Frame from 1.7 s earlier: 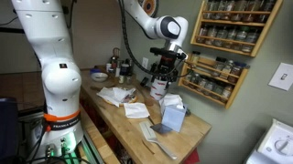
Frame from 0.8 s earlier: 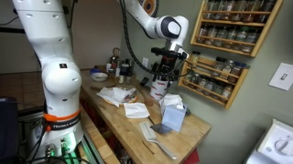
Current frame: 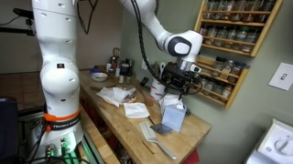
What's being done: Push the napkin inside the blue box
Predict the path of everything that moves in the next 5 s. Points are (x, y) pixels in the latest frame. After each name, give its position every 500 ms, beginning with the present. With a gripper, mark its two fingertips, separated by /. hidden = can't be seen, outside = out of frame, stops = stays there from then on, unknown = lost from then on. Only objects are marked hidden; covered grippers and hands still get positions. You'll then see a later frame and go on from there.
gripper: (179, 99)/(166, 92) (180, 100)/(166, 93) (182, 100)/(168, 93) (180, 101)/(168, 95) (179, 101)/(171, 98) (179, 101)/(174, 99) (177, 100)/(177, 100) (178, 99)/(178, 98) (178, 92)/(178, 92) (177, 90)/(177, 90) (175, 85)/(175, 85)

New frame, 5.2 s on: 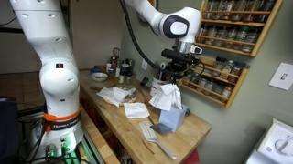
white napkin: (167, 97) (168, 98) (171, 103) (171, 106) (171, 106) (172, 107) (172, 107) (171, 109) (172, 110) (174, 109) (176, 108)
blue tissue box: (173, 117) (173, 117) (173, 117) (173, 117) (173, 117) (173, 117) (173, 118) (173, 118) (175, 118) (177, 119) (179, 118)
gripper: (174, 84)/(174, 84) (175, 87)/(175, 87) (174, 98)/(174, 97) (174, 106)/(174, 106) (175, 107)/(175, 107) (174, 108)/(174, 108) (174, 109)/(174, 109) (172, 111)/(171, 111) (179, 115)/(173, 110) (180, 112)/(177, 110) (180, 110)/(180, 109)

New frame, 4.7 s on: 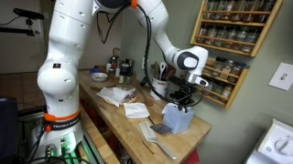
white napkin: (175, 109) (176, 107) (177, 107) (177, 108) (177, 107) (177, 106) (177, 107) (178, 108) (181, 109) (182, 109) (179, 109)
gripper: (180, 110)/(179, 110) (181, 109)/(180, 108) (181, 108)/(180, 107) (182, 108)/(178, 105) (185, 101)/(182, 99) (181, 95)/(181, 95) (180, 98)/(180, 98) (183, 103)/(183, 103) (188, 107)/(187, 107) (187, 109)/(186, 108) (182, 108)/(181, 108)

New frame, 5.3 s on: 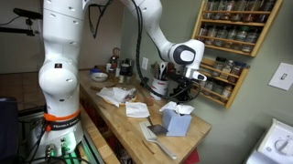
gripper: (179, 108)/(178, 108) (175, 111)/(175, 111) (176, 113)/(176, 113) (177, 115)/(177, 115) (181, 114)/(181, 113) (183, 110)/(183, 110) (188, 109)/(187, 109) (187, 110)/(186, 109) (184, 112)/(184, 112) (180, 113)/(180, 113) (178, 116)/(178, 116)

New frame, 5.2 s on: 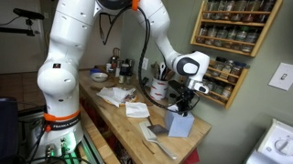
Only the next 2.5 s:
gripper: (179, 116)/(179, 116) (184, 115)/(183, 115) (185, 110)/(185, 110) (179, 93)/(178, 93) (168, 77)/(161, 73) (164, 69)/(153, 64)

